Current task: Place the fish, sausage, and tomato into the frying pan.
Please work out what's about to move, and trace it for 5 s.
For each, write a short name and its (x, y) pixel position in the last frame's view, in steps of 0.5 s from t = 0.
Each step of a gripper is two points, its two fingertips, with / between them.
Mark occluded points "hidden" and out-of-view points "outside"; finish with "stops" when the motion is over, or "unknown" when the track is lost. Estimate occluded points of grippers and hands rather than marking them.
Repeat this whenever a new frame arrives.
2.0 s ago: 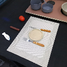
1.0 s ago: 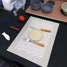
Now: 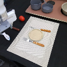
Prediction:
white toy fish: (6, 36) (6, 36) (6, 36) (6, 37) (10, 32) (18, 24) (25, 15) (31, 9) (37, 5) (42, 4) (44, 4)
gripper: (1, 32)/(10, 27) (1, 36)/(10, 31) (0, 38)/(9, 33) (1, 38)/(8, 34) (5, 36)/(8, 34) (15, 26)/(18, 24) (23, 13)/(26, 12) (30, 8)/(32, 6) (36, 4)/(37, 2) (41, 3)/(42, 1) (45, 3)/(46, 1)

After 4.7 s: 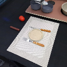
white toy fish: (44, 3) (45, 5) (46, 7) (46, 8) stops
gripper: (42, 3)/(44, 1) (47, 3)/(48, 1) (50, 4)/(51, 2) (48, 4)/(51, 1) (45, 3)/outside (40, 7)/(47, 3) (34, 14)/(41, 10) (26, 19)/(35, 16) (20, 23)/(29, 20) (17, 22)/(25, 19) (14, 24)/(21, 20)

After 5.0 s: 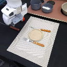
brown sausage: (15, 28) (15, 28) (15, 28) (15, 28) (15, 28) (17, 25) (21, 20) (24, 16) (32, 6) (39, 0) (43, 1)
gripper: (14, 24)/(21, 20) (14, 26)/(19, 20) (14, 29)/(19, 23) (12, 30)/(17, 24) (13, 31)/(17, 26) (14, 29)/(15, 28) (16, 26)/(17, 25) (24, 16)/(25, 14) (33, 4)/(34, 3) outside outside

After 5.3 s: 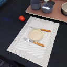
brown sausage: (46, 1) (48, 2) (49, 7) (49, 8) (48, 9) stops
gripper: (47, 0)/outside (49, 2)/(49, 1) (49, 4)/(49, 1) outside outside (39, 4)/outside (33, 9)/(36, 4) (27, 14)/(32, 9) (22, 16)/(28, 13) (19, 18)/(26, 15) (18, 20)/(24, 16)

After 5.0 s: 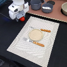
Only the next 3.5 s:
red tomato: (22, 18) (22, 19) (23, 18) (29, 10) (35, 3) (41, 1) (46, 1) (50, 1)
gripper: (18, 20)/(24, 16) (19, 20)/(23, 17) (21, 19)/(24, 17) (26, 11)/(30, 9) (33, 5)/(37, 2) outside (45, 2)/outside (47, 3)/(50, 0)

